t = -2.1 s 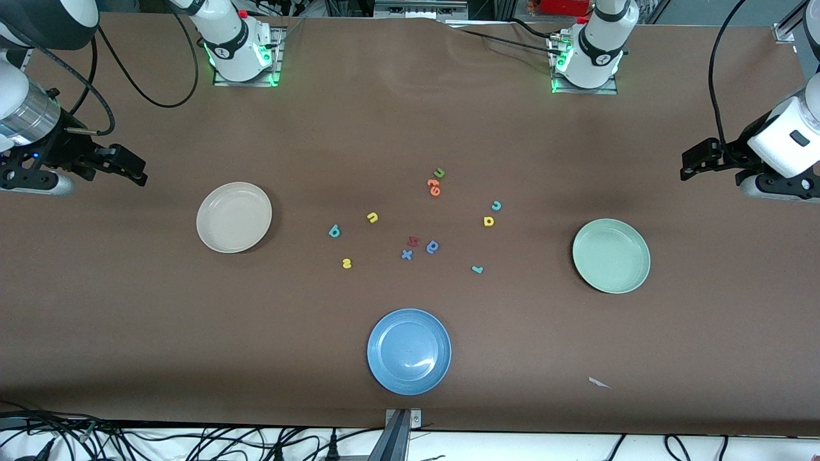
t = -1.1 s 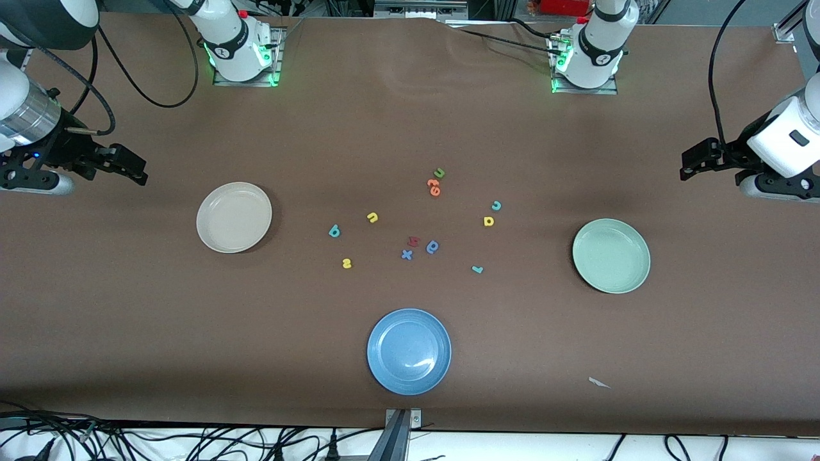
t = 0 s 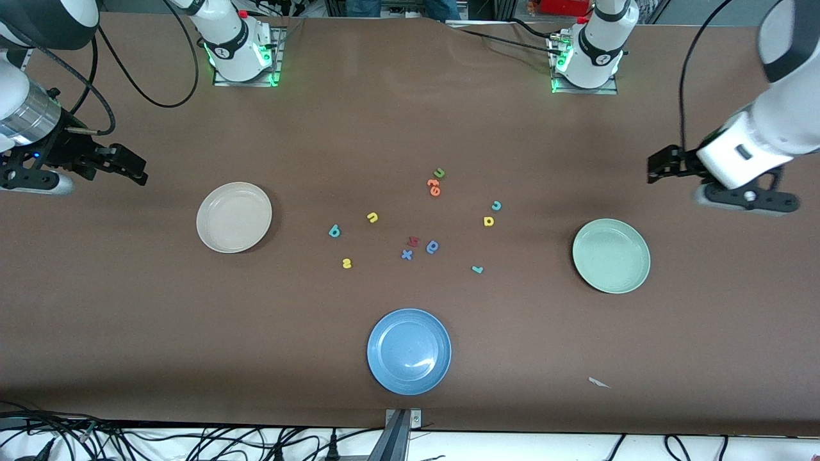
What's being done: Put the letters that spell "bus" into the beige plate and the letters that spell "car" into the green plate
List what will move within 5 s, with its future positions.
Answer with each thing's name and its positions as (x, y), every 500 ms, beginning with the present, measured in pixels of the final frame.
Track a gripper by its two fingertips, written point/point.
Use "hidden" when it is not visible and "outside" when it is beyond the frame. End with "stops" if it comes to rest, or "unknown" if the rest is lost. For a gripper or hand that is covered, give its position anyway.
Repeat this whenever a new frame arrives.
robot's left gripper: (651, 178)/(700, 185) (594, 198)/(638, 208) (533, 207)/(571, 215) (496, 208)/(530, 215) (487, 211)/(518, 217) (485, 207)/(511, 213) (486, 202)/(505, 207) (488, 203)/(501, 206) (489, 203)/(498, 205) (490, 204)/(498, 205) (521, 215)/(530, 217)
robot's right gripper: (96, 176)/(143, 181) (96, 176)/(143, 181) (96, 177)/(143, 182) (104, 178)/(151, 181) (112, 178)/(159, 181) (144, 195)/(189, 198) (244, 212)/(280, 226) (312, 220)/(329, 235) (329, 223)/(342, 237) (331, 227)/(342, 241) (334, 233)/(340, 240)

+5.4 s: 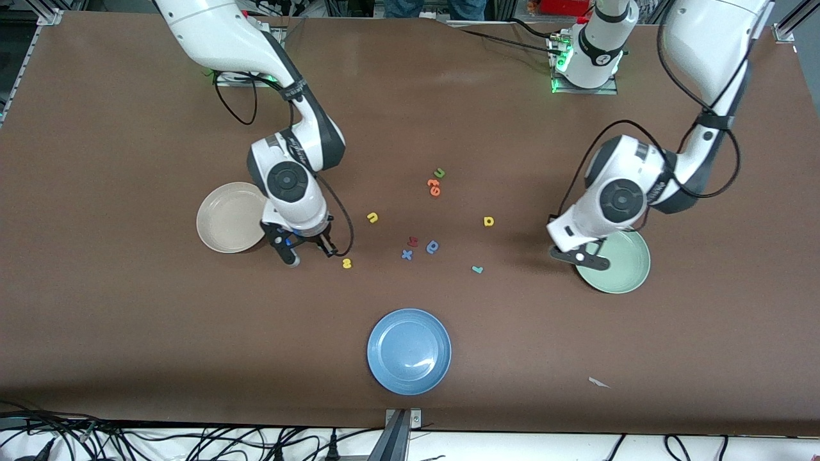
yellow letter s: (346, 264) (346, 264) (346, 264) (346, 264) (346, 264) hidden hidden hidden hidden hidden (237, 207)
robot's left gripper: (562, 231)/(572, 233) (605, 244)/(617, 246) (578, 246)/(613, 251) (504, 238)/(538, 240) (476, 226)/(506, 226) (478, 222)/(501, 221) (481, 223)/(496, 222) (483, 222)/(492, 221) (499, 228)/(509, 228) (565, 251)/(575, 252) (601, 256)/(619, 261)
robot's right gripper: (321, 240)/(326, 247) (267, 225)/(275, 232) (246, 213)/(253, 219) (244, 214)/(267, 232) (307, 232)/(333, 241) (333, 251)/(356, 253) (338, 255)/(353, 255) (341, 261)/(354, 261) (338, 267)/(345, 267) (265, 250)/(273, 251) (231, 207)/(239, 208)

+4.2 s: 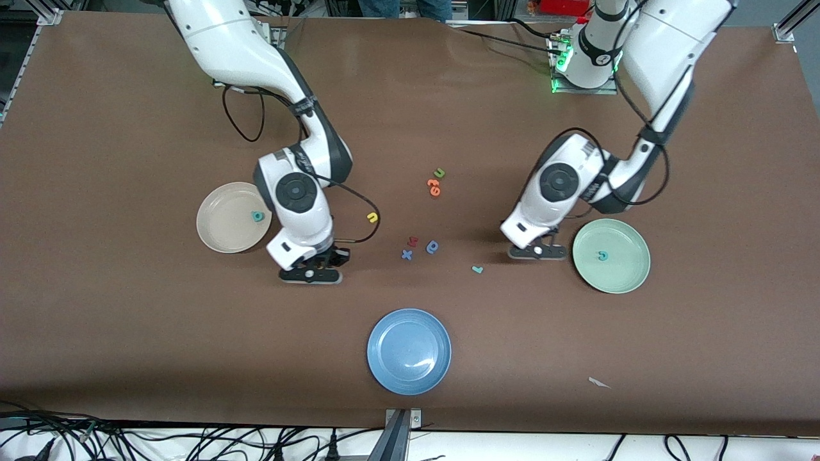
robot's left gripper: (518, 236)/(528, 236) (584, 256)/(594, 258) (598, 256)/(623, 264) (523, 257)/(558, 257) (479, 265)/(509, 250) (467, 277)/(490, 255) (472, 280)/(487, 262) (470, 278)/(484, 261) (470, 275)/(480, 264) stops
robot's right gripper: (319, 267)/(327, 268) (246, 236)/(254, 237) (231, 202)/(238, 204) (220, 207)/(248, 213) (256, 212)/(284, 224) (333, 207)/(353, 224) (361, 206)/(376, 221) (367, 215)/(375, 223) (365, 220)/(370, 226) (290, 220)/(298, 226) (235, 223)/(245, 227)

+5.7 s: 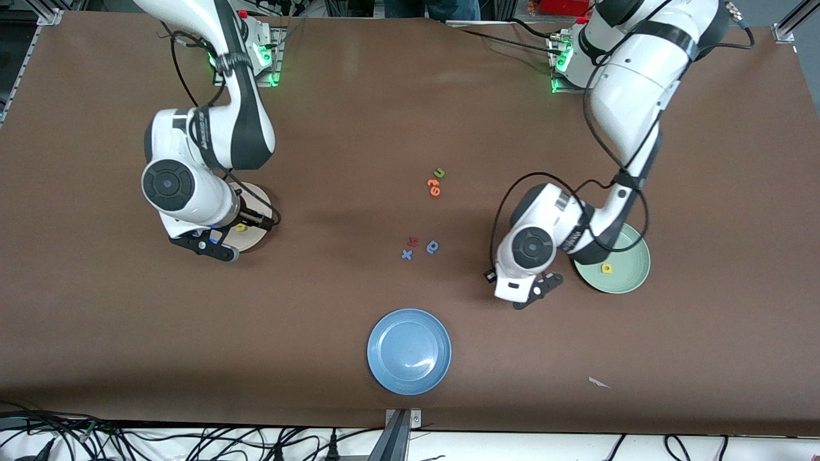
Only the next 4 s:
robot's left gripper: (499, 267)/(505, 264) (571, 274)/(578, 273) (601, 268)/(608, 269) (611, 257)/(630, 258) (617, 255)/(656, 257) (630, 243)/(672, 243) (660, 201)/(707, 201) (675, 176)/(726, 175) (681, 174)/(732, 173)
robot's right gripper: (226, 210)/(262, 224) (216, 202)/(258, 212) (128, 201)/(175, 207) (103, 172)/(149, 177) stops

